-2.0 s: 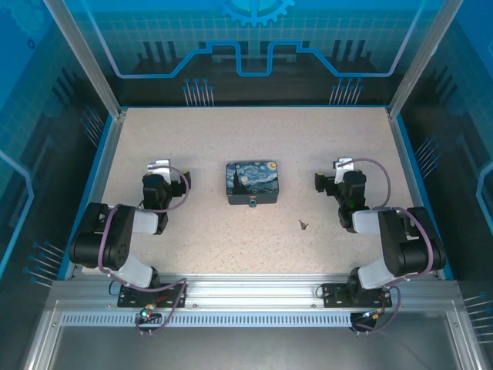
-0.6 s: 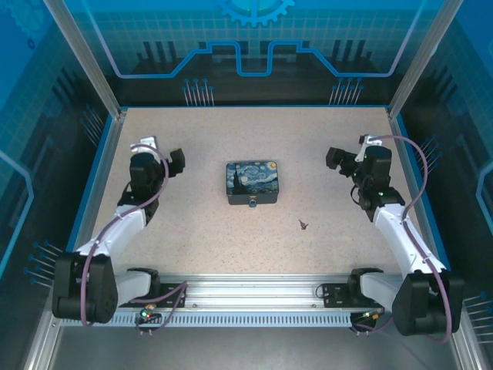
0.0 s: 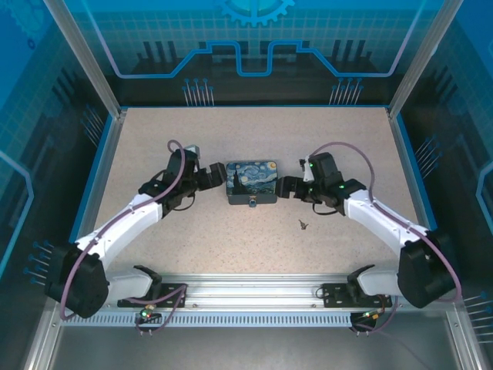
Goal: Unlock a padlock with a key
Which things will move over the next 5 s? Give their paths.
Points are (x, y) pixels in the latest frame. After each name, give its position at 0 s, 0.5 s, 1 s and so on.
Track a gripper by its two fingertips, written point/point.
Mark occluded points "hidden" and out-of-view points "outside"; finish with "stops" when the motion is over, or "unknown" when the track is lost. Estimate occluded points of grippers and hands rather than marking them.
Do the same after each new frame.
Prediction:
robot's left gripper: (193, 174)/(218, 168) (208, 184)/(233, 177) (217, 185)/(240, 179) (217, 175)/(240, 168) (205, 181)/(229, 174) (173, 176)/(198, 164) (167, 177)/(192, 164) (167, 177)/(193, 164) (169, 177)/(194, 165) (193, 187)/(218, 179) (204, 183)/(229, 175)
robot's right gripper: (280, 186)/(302, 191) (262, 195)/(284, 201) (250, 184)/(271, 191) (257, 183)/(278, 190) (290, 205)/(313, 213) (301, 218)/(317, 224) (301, 223)/(313, 228) (301, 225)/(312, 228) (304, 226)/(312, 228) (306, 224)/(306, 224) (306, 223)/(306, 223)

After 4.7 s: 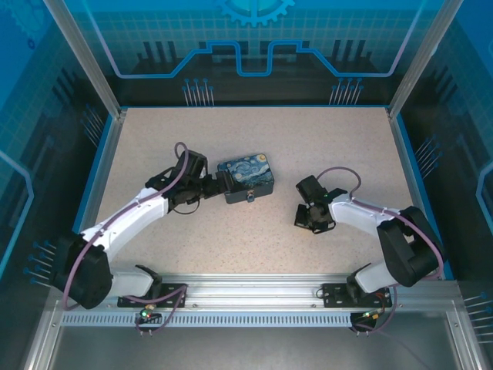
small metal keys on a ring: hidden hidden hidden (293, 201) (277, 181) (268, 176) (266, 173) (264, 169) stops
robot's left gripper: (200, 189)/(225, 181) (204, 184)/(229, 175) (205, 182)/(230, 174) (208, 182)/(232, 172) (230, 175)/(246, 158) (242, 162)/(255, 152) (245, 172)/(252, 156) (256, 169)/(258, 151) (248, 157)/(257, 148) (257, 153)/(263, 150) (259, 158)/(264, 156)
robot's right gripper: (306, 223)/(306, 223) (307, 223)/(307, 223) (306, 220)/(306, 220) (300, 213)/(300, 213) (276, 185)/(276, 185) (270, 182)/(270, 182) (268, 174)/(268, 174) (264, 167)/(264, 167) (263, 169)/(263, 169) stops

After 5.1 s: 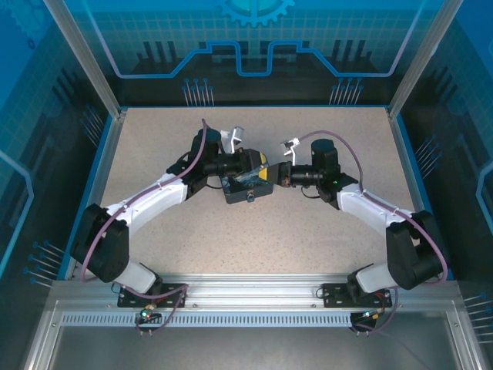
small metal keys on a ring: (260, 167) (260, 167) (260, 167) (263, 164) (265, 159) (264, 158) (263, 157) (263, 160) (261, 163) (254, 162) (249, 162)
robot's left gripper: (260, 158)/(264, 156) (262, 159)/(264, 158) (262, 159)/(263, 159) (263, 155)/(263, 155) (263, 148)/(264, 148) (264, 148)/(264, 147) (264, 147)/(264, 147) (249, 152)/(258, 145) (242, 158)/(251, 148) (247, 163)/(255, 154) (250, 161)/(256, 155)
robot's right gripper: (261, 172)/(261, 172) (260, 173)/(260, 173) (264, 168)/(270, 172) (275, 161)/(280, 168) (272, 158)/(276, 161) (267, 156)/(270, 158) (266, 155)/(267, 155) (270, 158)/(270, 158) (269, 162)/(269, 162) (264, 160)/(264, 160) (260, 160)/(260, 160)

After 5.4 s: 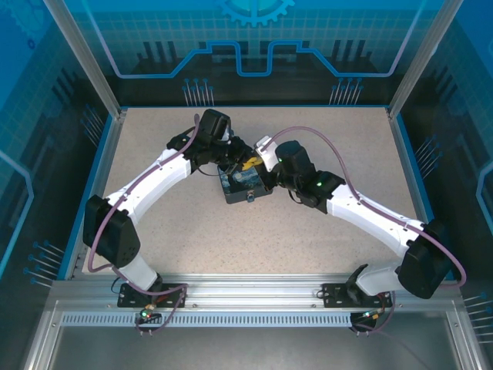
small metal keys on a ring: (247, 164) (247, 170) (253, 162) (257, 152) stops
robot's left gripper: (252, 159)/(254, 156) (254, 159)/(254, 158) (252, 152)/(252, 152) (250, 139)/(251, 139) (248, 133)/(249, 133) (249, 134)/(249, 134) stops
robot's right gripper: (260, 161)/(260, 161) (260, 165)/(273, 157) (273, 159)/(281, 164) (266, 145)/(269, 151) (259, 140)/(260, 144) (261, 140)/(262, 144) (263, 139)/(264, 143) (257, 140)/(258, 143) (257, 143)/(258, 146) stops

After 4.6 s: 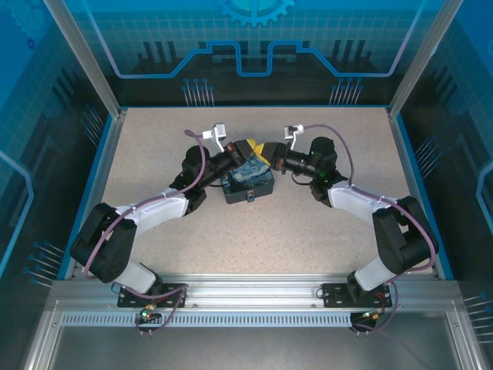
blue Starry Night tin box: (246, 179) (246, 179) (246, 179) (246, 179) (246, 179) (246, 178) (245, 175) (245, 173) (245, 171) stops
small metal keys on a ring: (256, 150) (254, 149) (265, 156) (281, 165) (276, 161) (271, 160) (261, 170) (258, 173) stops
robot's left gripper: (252, 139)/(252, 138) (252, 136)/(252, 136) (230, 135)/(238, 129) (237, 192)/(249, 189) (246, 201)/(256, 200) (243, 199)/(254, 201) (241, 196)/(252, 198) (236, 193)/(248, 196) (241, 188)/(253, 192) (245, 186)/(256, 188) (244, 184)/(254, 185)
robot's right gripper: (256, 146)/(256, 148) (257, 146)/(257, 146) (270, 156)/(270, 156) (285, 163)/(285, 163) (284, 164)/(284, 164) (273, 156)/(273, 156) (264, 167)/(264, 167) (261, 170)/(261, 170) stops

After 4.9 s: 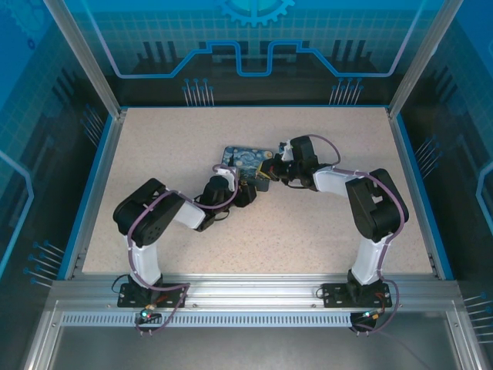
small blue padlock: hidden hidden hidden hidden hidden hidden (251, 176) (252, 170) (250, 167) (249, 164) (248, 161)
small metal keys on a ring: (257, 173) (256, 173) (256, 172) (256, 172) (256, 172) (259, 171) (267, 167) (262, 192) (259, 189) (257, 186) (255, 184)
robot's left gripper: (244, 185)/(254, 185) (245, 184)/(253, 184) (245, 186)/(252, 185) (245, 186)/(250, 185) (246, 186)/(249, 186) (246, 187)/(248, 187) (250, 178)/(252, 177) (252, 174)/(253, 173) (250, 166)/(251, 165) stops
robot's right gripper: (260, 168)/(260, 168) (260, 168)/(260, 168) (260, 168)/(260, 168) (259, 167)/(259, 167) (260, 166)/(260, 166) (260, 166)/(260, 166) (270, 164)/(270, 164) (266, 188)/(266, 188) (261, 187)/(261, 187) (263, 183)/(263, 183) (259, 180)/(259, 180)

